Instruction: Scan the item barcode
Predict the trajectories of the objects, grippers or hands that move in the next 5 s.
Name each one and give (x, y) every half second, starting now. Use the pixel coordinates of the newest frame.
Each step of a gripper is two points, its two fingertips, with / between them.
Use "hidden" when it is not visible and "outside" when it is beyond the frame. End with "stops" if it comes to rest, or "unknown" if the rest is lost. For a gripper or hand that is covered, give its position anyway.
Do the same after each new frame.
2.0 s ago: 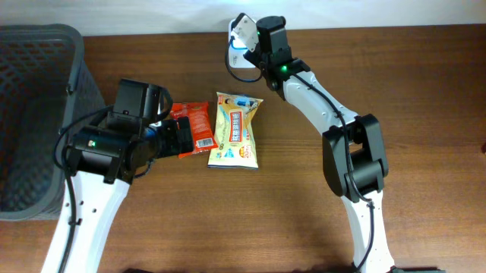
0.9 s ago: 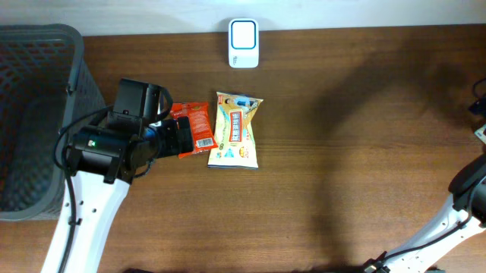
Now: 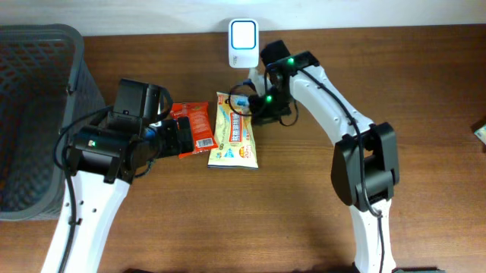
yellow snack bag: (235, 130) (246, 133) (248, 133) (249, 134) (251, 135) (253, 141) (254, 152) (254, 162) (256, 161) (260, 151) (264, 142)
robot's right gripper: (252, 122)/(252, 122) (245, 124)/(245, 124) (261, 133)/(261, 133) (258, 136)/(258, 136) (273, 102)/(305, 100) (268, 117)/(271, 119) (334, 54)/(334, 54) (231, 135)/(239, 131) (268, 171)/(268, 171) (288, 113)/(291, 113) (241, 165)/(265, 142)

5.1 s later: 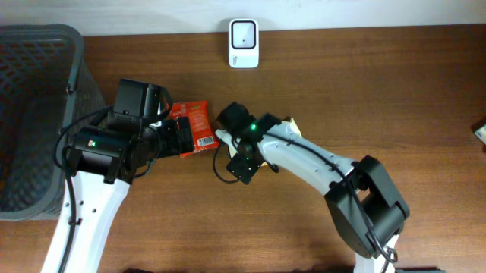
yellow snack bag: (264, 140) (267, 141) (265, 96) (241, 36) (238, 39) (239, 43) (249, 61) (263, 89) (278, 117) (278, 120) (344, 109)
robot's right gripper: (241, 173)/(261, 147) (241, 164)/(257, 136) (269, 118)/(269, 118) (233, 1)/(233, 1) (258, 20)/(258, 20) (266, 39)/(266, 39) (251, 28)/(251, 28) (311, 84)/(317, 93) (319, 85)/(343, 91) (274, 102)/(279, 101) (359, 79)/(359, 79)

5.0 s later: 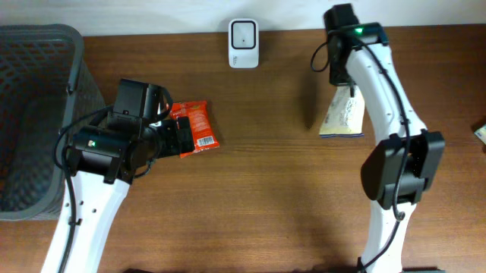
yellow snack bag: (344, 109) (319, 128) (319, 128) (319, 128) (321, 127) (291, 108) (243, 88) (237, 111) (235, 115) (231, 115) (296, 126)
robot's left gripper: (145, 142)/(188, 134) (145, 142)/(188, 134) (147, 136)/(189, 128) (260, 120)/(292, 134) (287, 147)/(316, 149) (289, 152)/(289, 152) (206, 93)/(206, 93) (264, 147)/(267, 154) (237, 116)/(259, 127) (244, 129)/(251, 132) (305, 122)/(305, 122)
robot's right gripper: (359, 79)/(359, 79) (280, 114)/(300, 109) (380, 73)/(416, 88) (430, 87)/(461, 112) stops

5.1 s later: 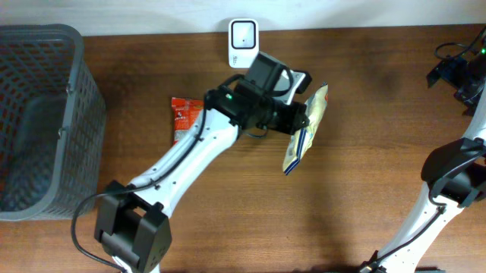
yellow snack bag: (307, 127) (246, 120) (270, 136) (278, 143) (273, 140) (269, 141) (261, 138) (255, 143) (249, 149) (246, 150) (242, 151)
robot's left gripper: (308, 123)/(308, 123) (237, 131)/(237, 131) (279, 135)/(279, 135) (271, 127)/(271, 127) (272, 127)/(272, 127) (271, 124)/(271, 124) (224, 129)/(229, 127) (206, 117)/(206, 117) (228, 158)/(228, 158) (167, 114)/(188, 107) (145, 124)/(181, 111)
robot's right gripper: (430, 87)/(461, 112) (430, 87)/(461, 112) (430, 87)/(461, 112) (341, 81)/(363, 101) (284, 98)/(296, 118) (281, 118)/(288, 130) (247, 132)/(258, 138) (269, 120)/(271, 120) (273, 140)/(273, 140) (271, 123)/(302, 120) (252, 139)/(278, 136)

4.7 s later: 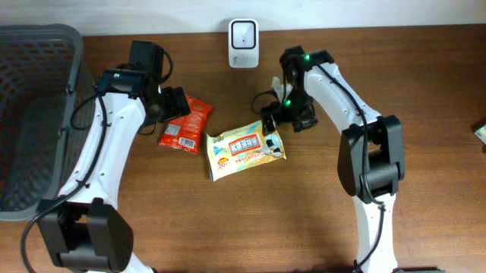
yellow snack bag: (245, 149) (239, 152) (248, 144) (264, 131) (258, 128) (239, 96) (264, 35) (371, 69) (447, 108) (465, 138) (465, 138)
robot's right gripper: (263, 135)/(292, 131) (253, 140)/(264, 139) (291, 113)/(291, 113) (275, 118)/(303, 109) (268, 140)/(271, 138) (252, 83)/(252, 83) (247, 29)/(248, 29) (349, 33)/(349, 33) (475, 103)/(475, 103) (450, 89)/(464, 118) (302, 82)/(325, 87)

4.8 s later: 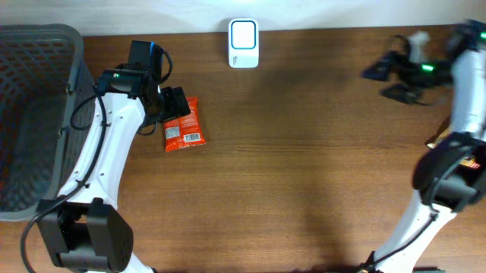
red snack packet: (183, 124) (193, 124) (212, 130) (253, 148) (256, 146) (270, 138) (284, 130) (282, 120) (276, 111) (273, 115) (283, 129)
robot's left gripper: (145, 124)/(182, 111) (163, 118)/(185, 111) (221, 134)/(221, 134) (180, 113)/(214, 107) stops
robot's right gripper: (361, 74)/(379, 91) (289, 89)/(316, 91) (293, 91)/(321, 93) (289, 117)/(317, 124) (256, 138)/(271, 146) (314, 97)/(314, 97) (283, 112)/(304, 109) (268, 130)/(288, 123) (284, 122)/(285, 122) (273, 111)/(274, 112) (319, 110)/(335, 118)

